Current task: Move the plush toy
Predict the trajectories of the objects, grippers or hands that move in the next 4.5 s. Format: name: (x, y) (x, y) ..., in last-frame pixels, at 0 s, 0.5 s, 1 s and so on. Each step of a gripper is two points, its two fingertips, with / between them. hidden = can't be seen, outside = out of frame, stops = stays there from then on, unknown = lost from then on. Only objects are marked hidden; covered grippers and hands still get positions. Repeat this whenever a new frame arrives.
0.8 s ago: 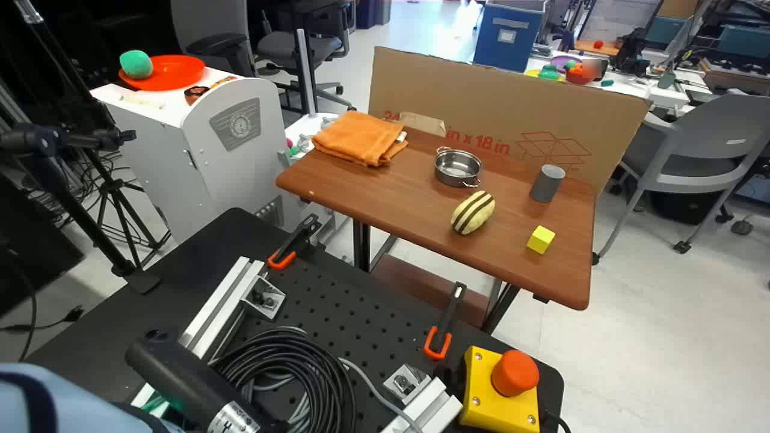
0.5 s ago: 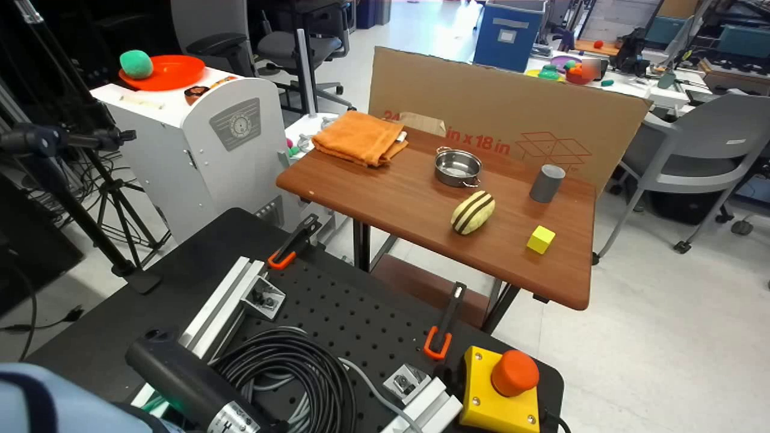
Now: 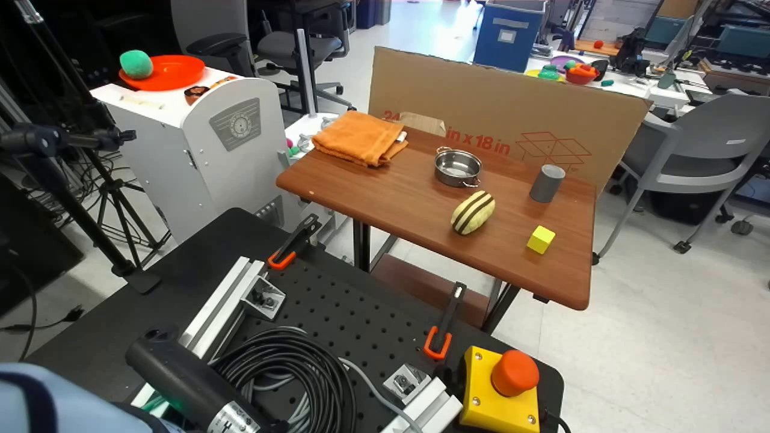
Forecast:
yellow striped plush toy: (473, 213) (473, 213) (473, 213) (473, 213) (473, 213) (472, 212) (470, 210) (449, 180) (391, 126) (374, 156)
black Robotiq gripper: outside outside outside (457, 145)/(523, 167) (455, 182)/(514, 204) (459, 197)/(506, 217) (463, 206)/(488, 217) (447, 181)/(457, 186) (389, 127)/(398, 131) (371, 158)/(382, 162)

